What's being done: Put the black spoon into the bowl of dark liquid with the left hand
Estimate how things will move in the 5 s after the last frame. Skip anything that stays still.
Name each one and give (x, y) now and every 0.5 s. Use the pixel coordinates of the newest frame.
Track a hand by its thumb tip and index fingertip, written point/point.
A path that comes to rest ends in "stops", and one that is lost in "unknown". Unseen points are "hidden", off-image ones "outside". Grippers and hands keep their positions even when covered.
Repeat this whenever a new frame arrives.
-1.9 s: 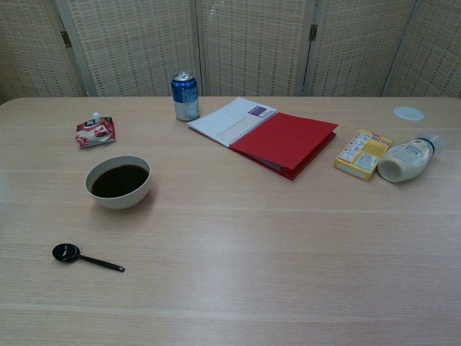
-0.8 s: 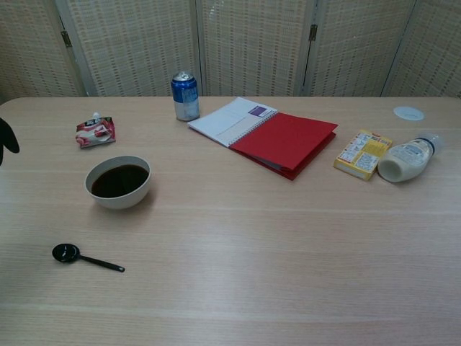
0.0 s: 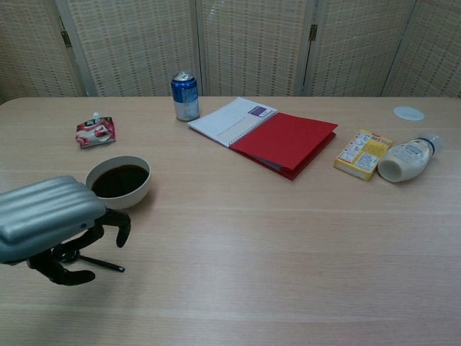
black spoon: (84, 257) (84, 257) (84, 257) (84, 257) (84, 255) (85, 252) (81, 242) (79, 212) (117, 176) (144, 172) (136, 175)
robot hand: (94, 275)/(120, 246) (112, 272)/(129, 253) (110, 271)/(120, 257) (109, 270)/(116, 259) (110, 268)/(113, 262) (108, 267)/(110, 262) (102, 258)/(104, 254) (101, 212)/(105, 207) (137, 168)/(139, 163) (164, 161)/(166, 157) (156, 165)/(157, 161)

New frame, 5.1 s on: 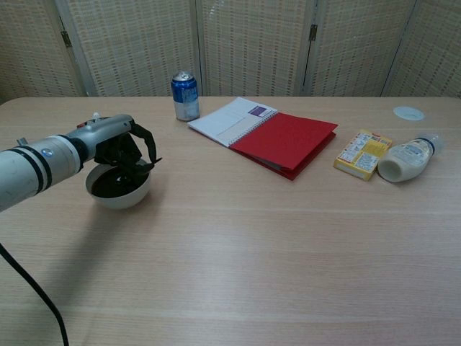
black spoon: (133, 175) (124, 182) (139, 176) (112, 172) (130, 180) (117, 173) (123, 184) (126, 177) (117, 179) (126, 179) (115, 176)
robot hand: (153, 166)/(154, 161) (146, 175)/(146, 171) (161, 168)/(161, 164) (130, 165)/(132, 160) (152, 173)/(153, 169) (135, 165)/(137, 161) (145, 177)/(145, 172) (146, 169)/(146, 166) (138, 172)/(139, 168) (147, 173)/(148, 169) (134, 168)/(135, 164)

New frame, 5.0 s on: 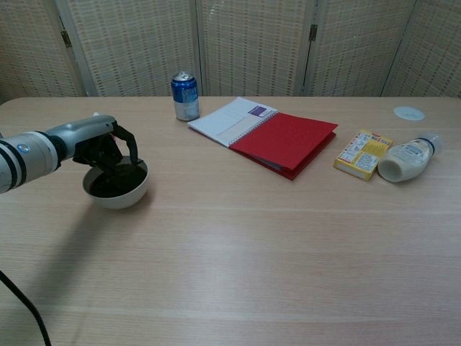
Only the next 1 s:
black spoon: (115, 176) (125, 187) (125, 187)
robot hand: (134, 168)/(135, 164) (100, 164)/(111, 120) outside

